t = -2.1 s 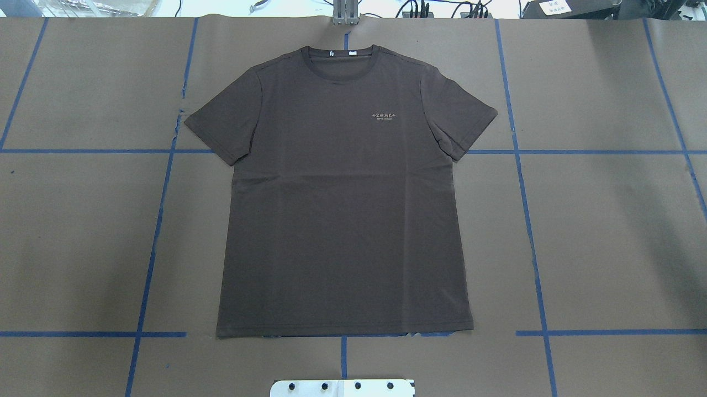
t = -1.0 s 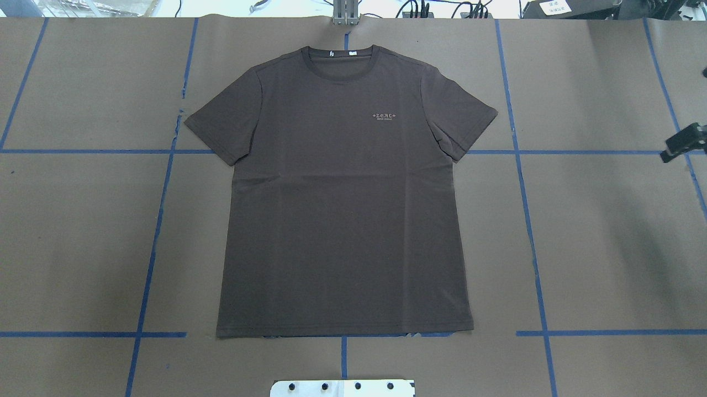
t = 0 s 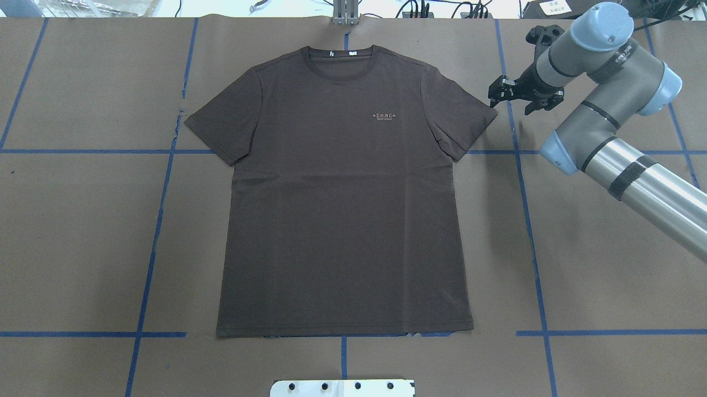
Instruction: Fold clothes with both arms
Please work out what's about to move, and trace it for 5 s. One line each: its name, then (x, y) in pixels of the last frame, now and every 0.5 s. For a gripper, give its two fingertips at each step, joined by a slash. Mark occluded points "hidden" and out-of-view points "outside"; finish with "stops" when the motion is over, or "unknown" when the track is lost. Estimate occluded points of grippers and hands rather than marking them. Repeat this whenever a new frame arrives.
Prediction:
robot's left gripper: outside outside outside outside outside outside outside outside (2, 87)/(36, 90) (115, 103)/(150, 95) (174, 110)/(209, 105)
robot's right gripper: (493, 106)/(525, 112) (485, 110)/(513, 115) (484, 113)/(505, 117) (487, 113)/(488, 113) (465, 101)/(466, 102) (418, 104)/(418, 104) (405, 105)/(406, 105) (399, 96)/(410, 100) (408, 105)/(442, 122) (433, 124)/(468, 144) (440, 129)/(475, 150)

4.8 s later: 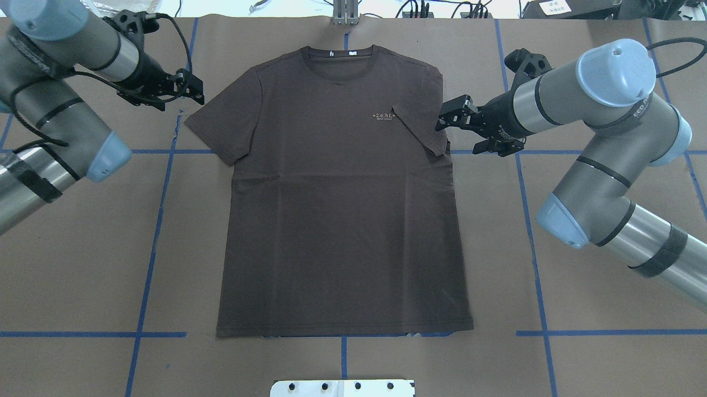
robot's left gripper: (164, 107)/(200, 102) (178, 116)/(209, 113) (179, 120)/(205, 118) (188, 121)/(200, 120) (210, 111)/(211, 111) (245, 102)/(246, 102) (263, 111)/(264, 111) (271, 108)/(272, 108) (274, 107)/(275, 107) (262, 121)/(289, 115) (255, 133)/(282, 126)
robot's right gripper: (438, 128)/(473, 149) (441, 130)/(475, 151) (441, 129)/(475, 150) (440, 129)/(475, 150) (440, 129)/(475, 150) (441, 129)/(475, 150) (441, 130)/(476, 151) (441, 133)/(475, 153) (440, 135)/(474, 155) (418, 153)/(451, 176) (409, 227)/(445, 248)

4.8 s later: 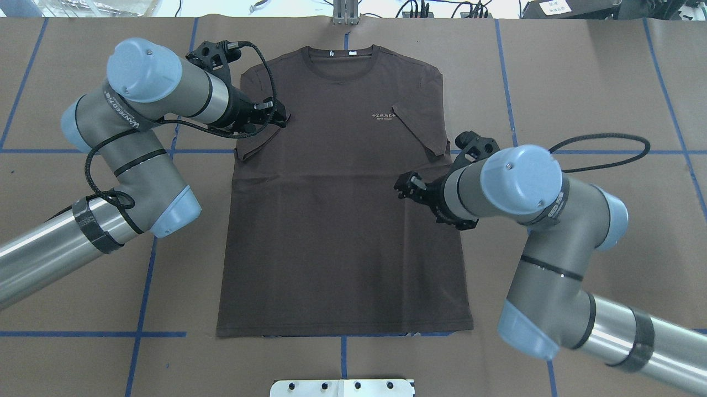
robot's left gripper: (256, 130)/(284, 123) (253, 137)/(281, 130) (254, 140)/(281, 133) (253, 142)/(281, 135) (252, 142)/(279, 136) (250, 144)/(277, 138) (252, 185)/(279, 174) (226, 279)/(254, 265) (204, 323)/(233, 309) (208, 333)/(234, 321) (213, 334)/(236, 323)
robot's right gripper: (404, 198)/(440, 220) (434, 278)/(469, 300) (460, 314)/(493, 338) (461, 321)/(491, 343) (462, 325)/(484, 341) (469, 328)/(469, 328) (462, 324)/(462, 324) stops

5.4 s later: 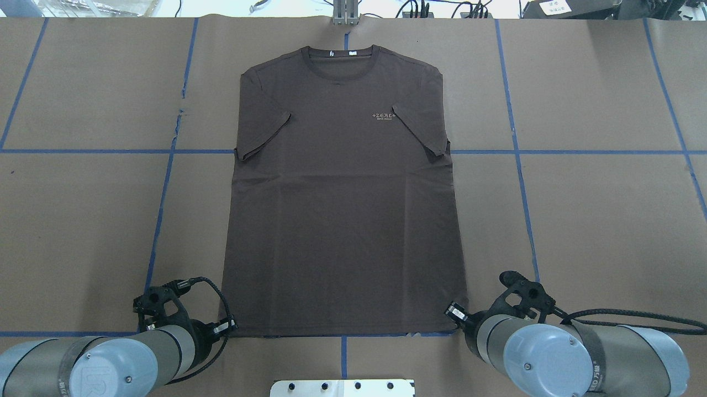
dark brown T-shirt: (344, 198) (344, 199) (344, 211) (343, 220) (341, 200) (340, 170) (339, 153) (339, 150) stops
robot's left gripper: (217, 331)/(230, 325) (225, 328)/(226, 328) (225, 341)/(226, 341) (225, 350)/(226, 349) (240, 273)/(241, 272) (244, 173)/(245, 173) (230, 116)/(231, 116) (236, 105)/(236, 105) (230, 107)/(231, 107) (228, 108)/(228, 108) (226, 107)/(235, 104)
robot's right gripper: (464, 323)/(464, 323) (464, 322)/(464, 322) (473, 341)/(473, 341) (480, 348)/(480, 348) (460, 268)/(460, 268) (448, 172)/(448, 172) (443, 105)/(443, 105) (437, 83)/(437, 83) (441, 88)/(441, 88) (438, 88)/(438, 88) (430, 77)/(447, 90)

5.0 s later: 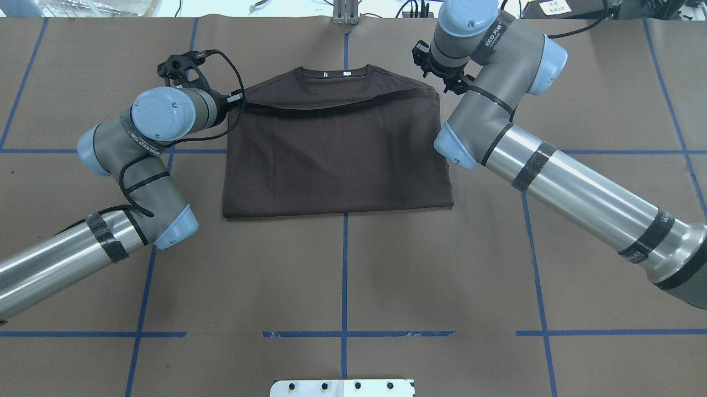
dark brown T-shirt: (337, 146) (337, 146) (337, 146) (337, 146) (337, 146) (337, 146) (338, 147) (364, 193) (391, 239) (404, 262) (404, 262)
robot's left gripper: (226, 107)/(234, 104) (237, 106)/(249, 101) (245, 101)/(255, 96) (244, 98)/(254, 94) (244, 98)/(254, 93) (245, 97)/(255, 92) (244, 95)/(254, 90) (249, 92)/(260, 87) (251, 124)/(261, 117) (241, 163)/(252, 154) (240, 215)/(256, 204)
robot's right gripper: (430, 77)/(446, 89) (440, 105)/(462, 122) (448, 153)/(471, 172) (439, 182)/(460, 201) (439, 188)/(459, 207) (444, 195)/(455, 204) (449, 199)/(449, 200) (469, 250)/(469, 250) (484, 367)/(484, 367) (469, 357)/(498, 377) (468, 231)/(507, 270)

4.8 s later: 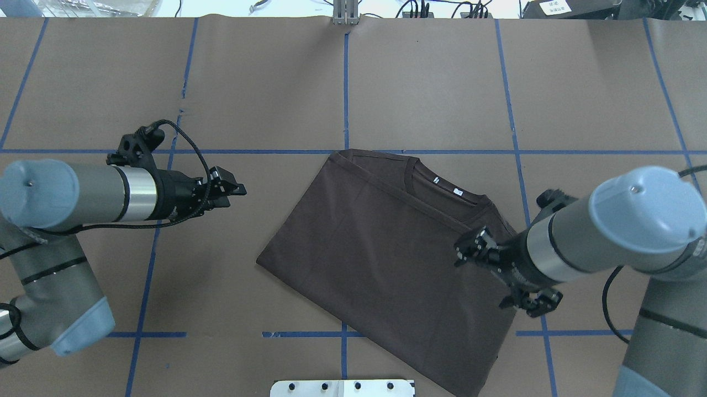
dark brown T-shirt: (404, 262) (404, 262) (404, 262) (404, 262) (404, 262) (404, 262) (404, 262) (399, 259) (359, 230) (332, 189) (329, 185)
robot's left gripper: (232, 199)/(246, 188) (259, 241)/(279, 229) (252, 261)/(276, 249) (255, 274)/(277, 262) (256, 272)/(275, 263) (256, 265)/(271, 258) (258, 258)/(267, 254) (257, 245)/(258, 245) (240, 144)/(241, 144) (253, 77)/(253, 77) (256, 72)/(272, 63)
robot's right gripper: (461, 268)/(501, 305) (470, 205)/(507, 244) (463, 199)/(500, 238) (464, 200)/(500, 238) (466, 200)/(502, 238) (468, 200)/(504, 238) (469, 201)/(505, 239) (468, 201)/(504, 238) (465, 199)/(500, 237) (464, 192)/(499, 229) (426, 186)/(460, 223)

